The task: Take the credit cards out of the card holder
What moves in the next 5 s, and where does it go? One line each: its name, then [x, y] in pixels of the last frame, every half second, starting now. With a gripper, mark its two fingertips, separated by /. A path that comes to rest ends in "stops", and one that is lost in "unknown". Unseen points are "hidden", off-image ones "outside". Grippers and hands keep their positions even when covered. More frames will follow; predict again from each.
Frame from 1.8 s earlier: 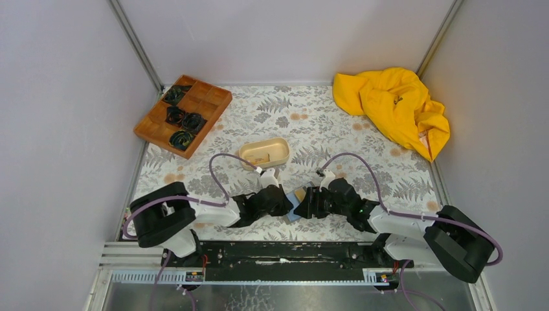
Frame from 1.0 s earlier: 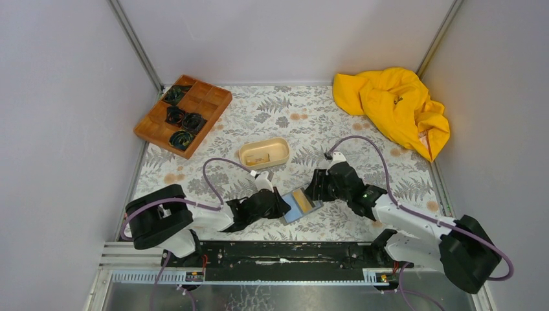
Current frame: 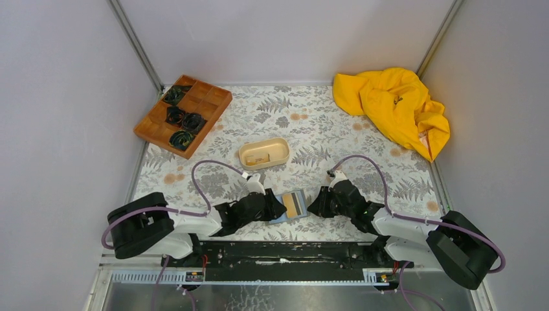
robot's left gripper: [280, 209]/[287, 208] [285, 209]/[297, 207] [287, 208]/[296, 206] [289, 209]/[290, 209] stops

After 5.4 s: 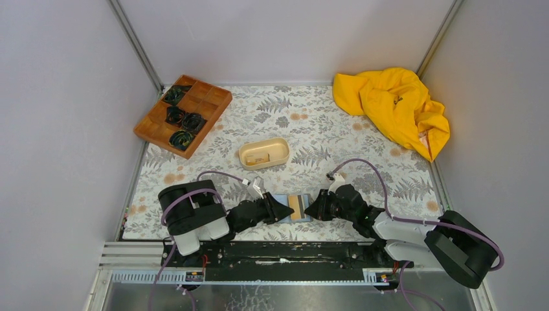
blue-grey card holder: [291, 208] [295, 200] [300, 196] [294, 206] [293, 209] [293, 209] [293, 209] [296, 214] stops
robot's left gripper: [291, 210]/[294, 209] [292, 207]/[296, 206] [300, 199]/[303, 198] [293, 207]/[297, 206] [293, 212]/[298, 210] [292, 212]/[298, 211] [292, 213]/[298, 211] [297, 212]/[300, 212] [309, 214]/[309, 214] [292, 221]/[295, 220] [292, 219]/[294, 218]

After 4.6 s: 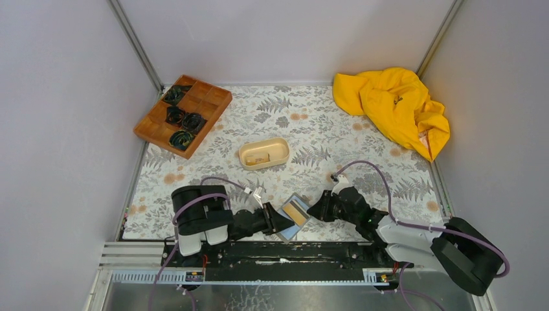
robot's left gripper: [291, 222]/[294, 222] [291, 214]/[294, 213] [292, 204]/[294, 203] [292, 204]/[295, 203] [292, 205]/[295, 204] [293, 205]/[295, 204] [292, 206]/[295, 205] [294, 206]/[297, 204] [296, 206]/[299, 204] stops
robot's right gripper: [308, 211]/[310, 211] [310, 213]/[311, 213] [316, 219]/[318, 219] [311, 204]/[324, 202] [312, 196]/[323, 194] [312, 191]/[317, 189] [316, 193]/[316, 193] [316, 200]/[316, 200] stops

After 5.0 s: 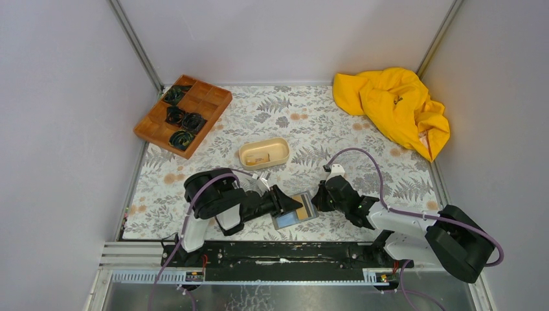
blue-grey card holder: [294, 210] [294, 210] [290, 214] [290, 214] [290, 213] [293, 209] [301, 202] stops
gold credit card with black stripe: [301, 207] [301, 207] [294, 211] [290, 212] [286, 213] [282, 210] [278, 198] [274, 190] [272, 185] stops
robot's left gripper: [299, 205]/[302, 203] [303, 205]/[305, 203] [295, 208]/[298, 207] [291, 211]/[293, 209] [286, 212]/[286, 211] [282, 210]/[282, 210] [278, 195]/[278, 195] [274, 184]/[274, 184] stops
robot's right gripper: [313, 200]/[313, 200] [313, 201]/[313, 201] [309, 203]/[309, 203] [309, 202]/[309, 202] [309, 203]/[309, 203] [312, 200]/[312, 200] [324, 191]/[326, 191] [309, 183]/[316, 181] [291, 197]/[295, 191] [283, 200]/[286, 197] [282, 198]/[285, 194]

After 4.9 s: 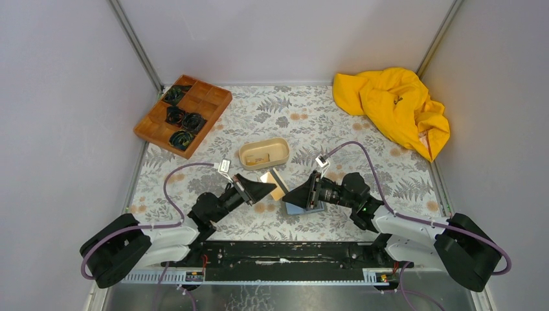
gold credit card with black stripe: [274, 184] [275, 185] [278, 189] [281, 197] [281, 201] [276, 195] [273, 191] [270, 188] [262, 129] [263, 147] [259, 153]
robot's left gripper: [276, 184]/[276, 184] [278, 185]/[278, 185] [277, 188]/[279, 190] [278, 194]/[280, 197] [278, 194]/[278, 194] [269, 188]/[269, 188] [266, 184]/[266, 184] [263, 181]/[263, 183] [244, 185]/[250, 184] [239, 188]/[249, 187] [238, 188]/[249, 187]
robot's right gripper: [282, 198]/[285, 195] [283, 193]/[283, 193] [286, 195]/[286, 195] [288, 205]/[288, 205] [288, 208]/[288, 208] [283, 206]/[286, 200] [279, 199]/[281, 196] [277, 193]/[277, 193] [269, 129]/[269, 129] [266, 147]/[266, 147] [262, 151]/[262, 151]

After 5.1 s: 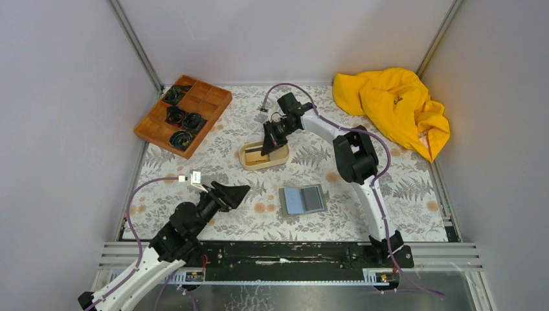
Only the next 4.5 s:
robot's left gripper: [238, 188]/[249, 187] [238, 189]/[249, 188] [238, 189]/[249, 188] [257, 195]/[257, 195] [292, 212]/[292, 212] [295, 198]/[295, 198] [295, 205]/[295, 205] [291, 208]/[291, 208] [294, 208]/[294, 208] [295, 208]/[295, 208]
robot's right gripper: [261, 153]/[261, 153] [257, 155]/[262, 153] [266, 152]/[271, 151] [302, 164]/[303, 164] [317, 202]/[321, 201] [319, 201]/[322, 201] [317, 200]/[321, 200] stops

